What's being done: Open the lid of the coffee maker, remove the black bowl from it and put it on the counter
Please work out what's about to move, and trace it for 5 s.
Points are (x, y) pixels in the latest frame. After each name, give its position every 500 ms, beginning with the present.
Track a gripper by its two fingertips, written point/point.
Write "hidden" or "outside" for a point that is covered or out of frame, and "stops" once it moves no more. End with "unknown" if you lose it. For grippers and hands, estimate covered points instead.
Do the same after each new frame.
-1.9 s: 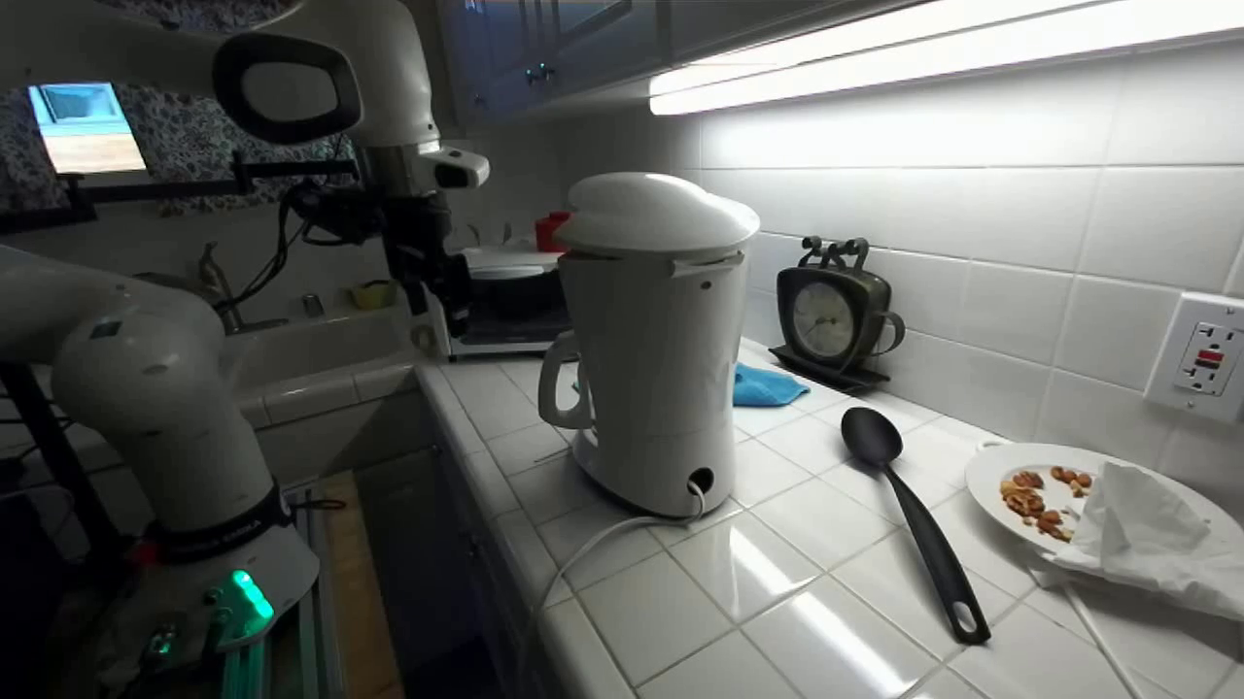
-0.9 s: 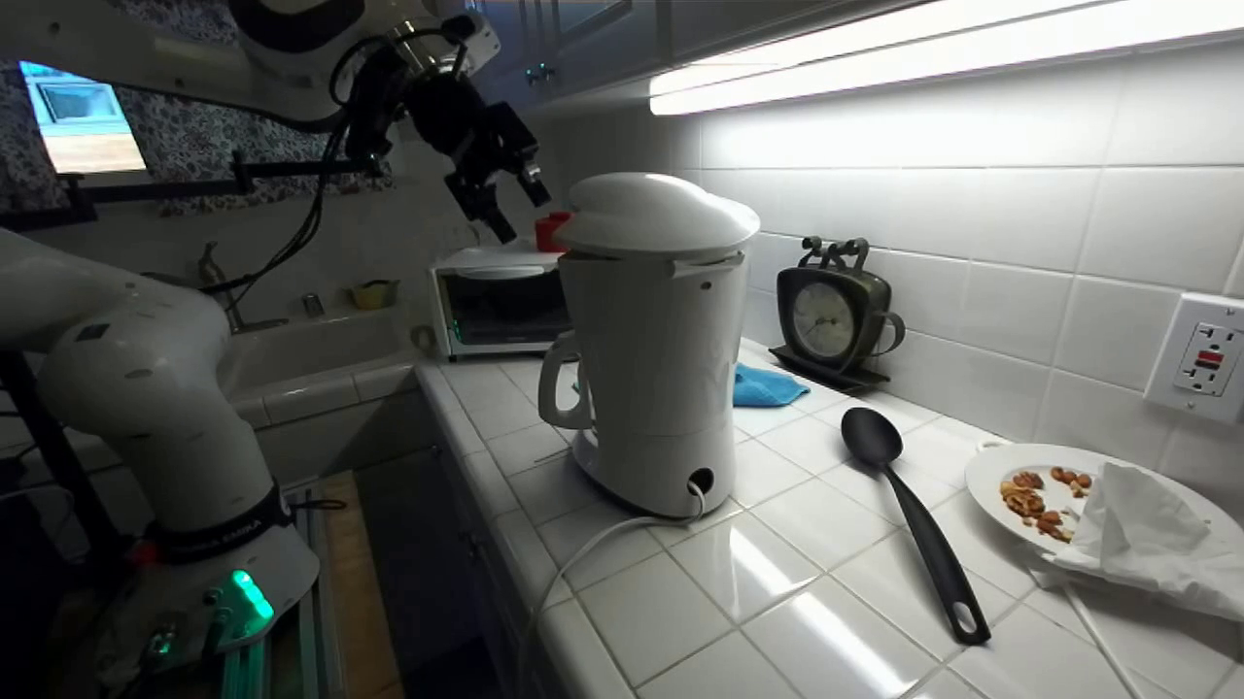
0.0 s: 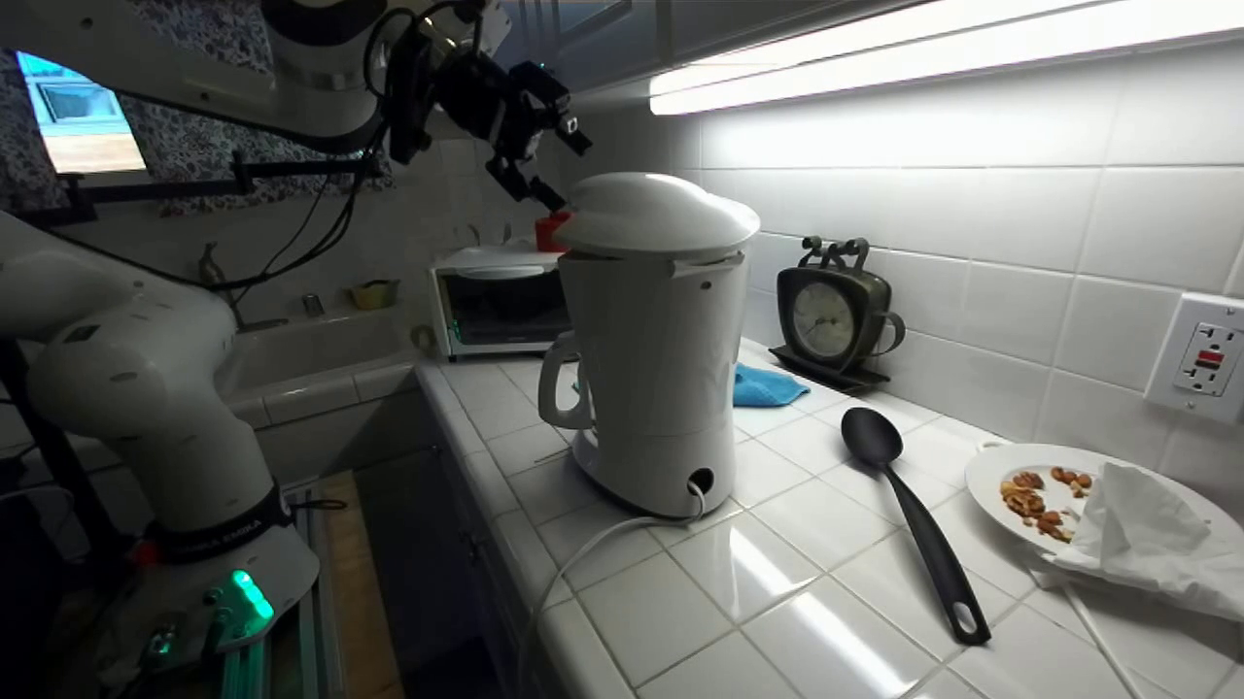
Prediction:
white coffee maker lid: (655, 214) (657, 206) (654, 188) (652, 170) (663, 152) (671, 140) (654, 201) (649, 217) (649, 217) (655, 212) (663, 204)
gripper: (587, 151)/(563, 205) (602, 142)/(584, 199) (606, 158)/(600, 183) (596, 141)/(596, 150) (569, 112)/(574, 144) (531, 54)/(560, 130) (510, 39)/(556, 134) (575, 109)/(571, 157) (580, 136)/(554, 165) (596, 164)/(563, 191) (618, 126)/(583, 176)

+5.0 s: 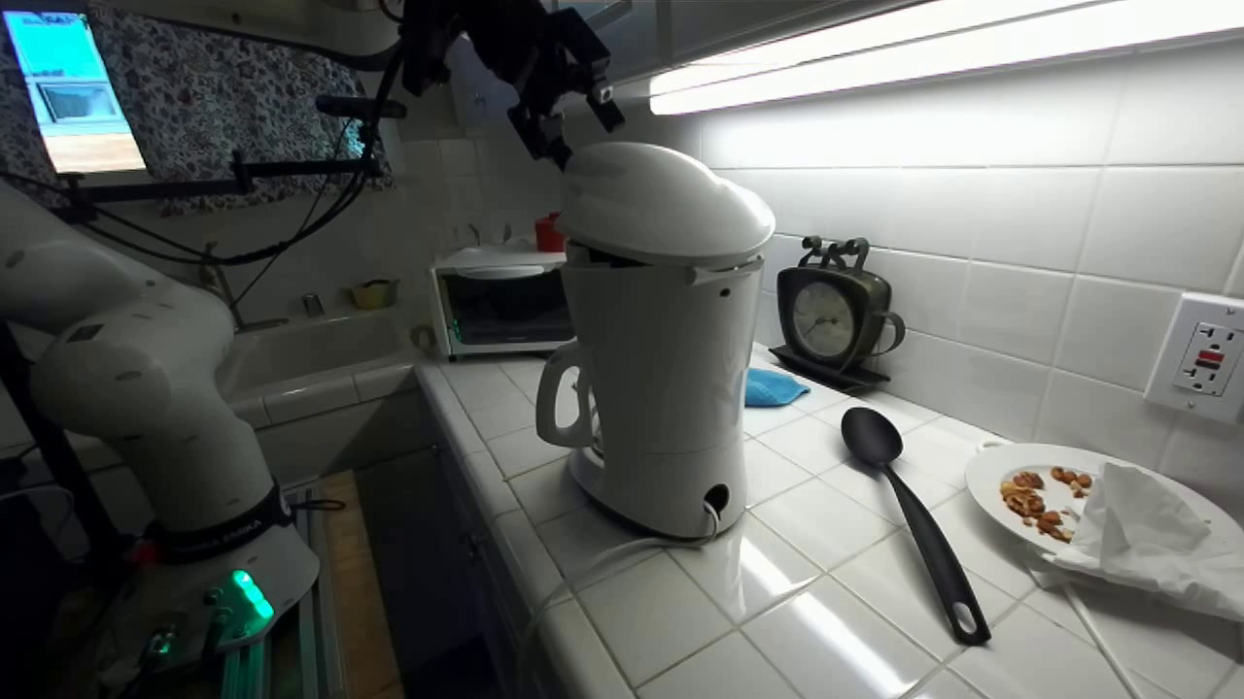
white coffee maker lid: (663, 204) (667, 168) (680, 142) (677, 159) (668, 190) (659, 219) (659, 219) (660, 216) (663, 198) (673, 156) (685, 133)
gripper: (618, 126)/(583, 176) (624, 52)/(594, 135) outside/(600, 96) outside/(602, 60) outside/(602, 54) (642, 53)/(603, 113) (618, 116)/(573, 152) (642, 168)/(592, 199) (652, 133)/(603, 186) (667, 44)/(618, 129) outside/(638, 90)

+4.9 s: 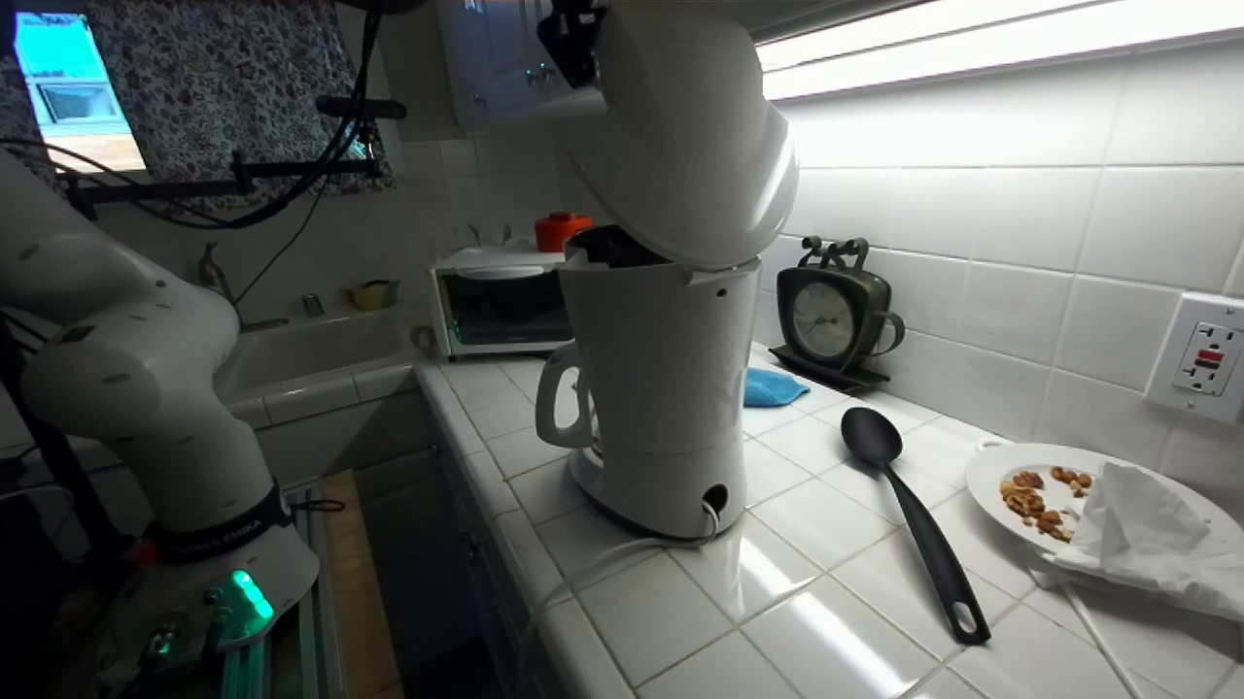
white coffee maker lid: (684, 136) (694, 123) (700, 119) (703, 117) stops
gripper: outside/(637, 94) outside/(644, 70) outside/(641, 58) outside/(642, 59) outside/(647, 58) outside/(616, 17) (612, 45)/(596, 77) (611, 161)/(600, 148) (596, 224)/(597, 194) (600, 271)/(605, 242) (611, 265)/(613, 255)

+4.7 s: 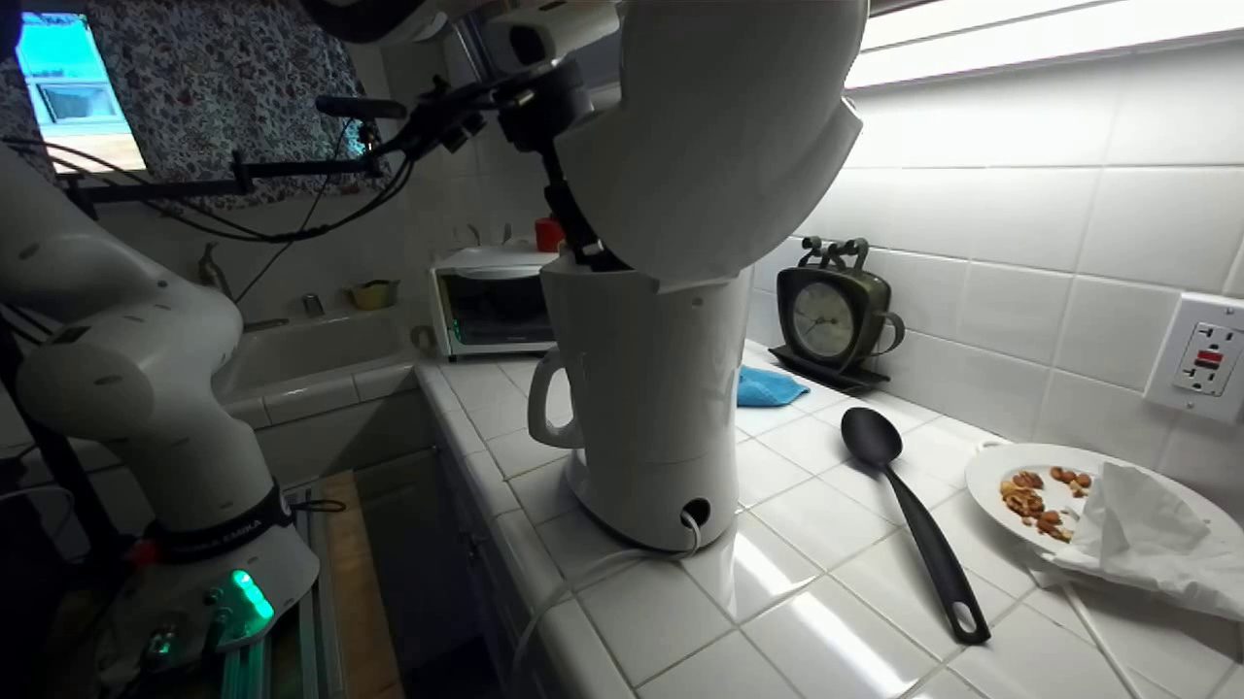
black bowl: (614, 268) (611, 250) (605, 203) (597, 159) (580, 183) (574, 228) (579, 268) hidden hidden hidden hidden
gripper: (605, 274)/(609, 254) (616, 250)/(616, 248) (619, 224)/(620, 222) (609, 158)/(609, 157) (592, 162)/(591, 161) (594, 215)/(592, 214) (599, 257)/(597, 255) (611, 289)/(608, 288) (630, 303)/(627, 302) (639, 304)/(637, 303) (628, 308)/(626, 307)

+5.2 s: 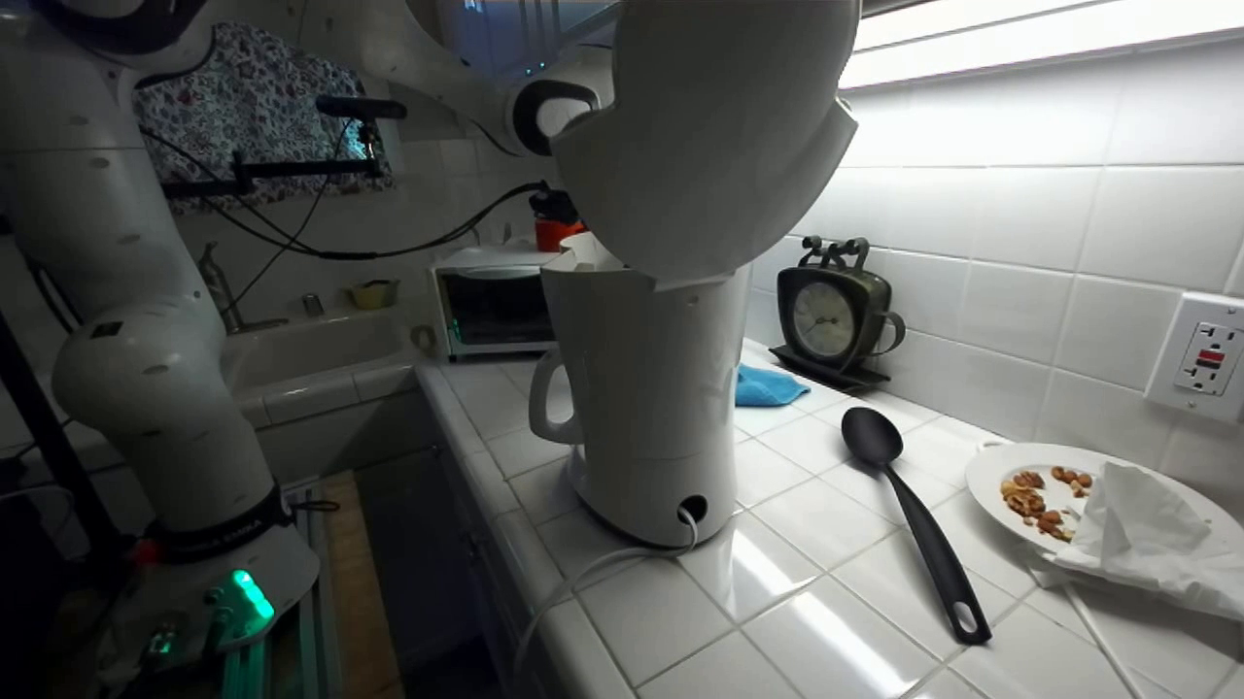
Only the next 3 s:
gripper: (616, 310)/(615, 309) (608, 325)/(607, 324) (606, 343)/(600, 339) (612, 329)/(594, 317) (592, 282)/(573, 270) (548, 245)/(535, 235) (516, 211)/(506, 207)

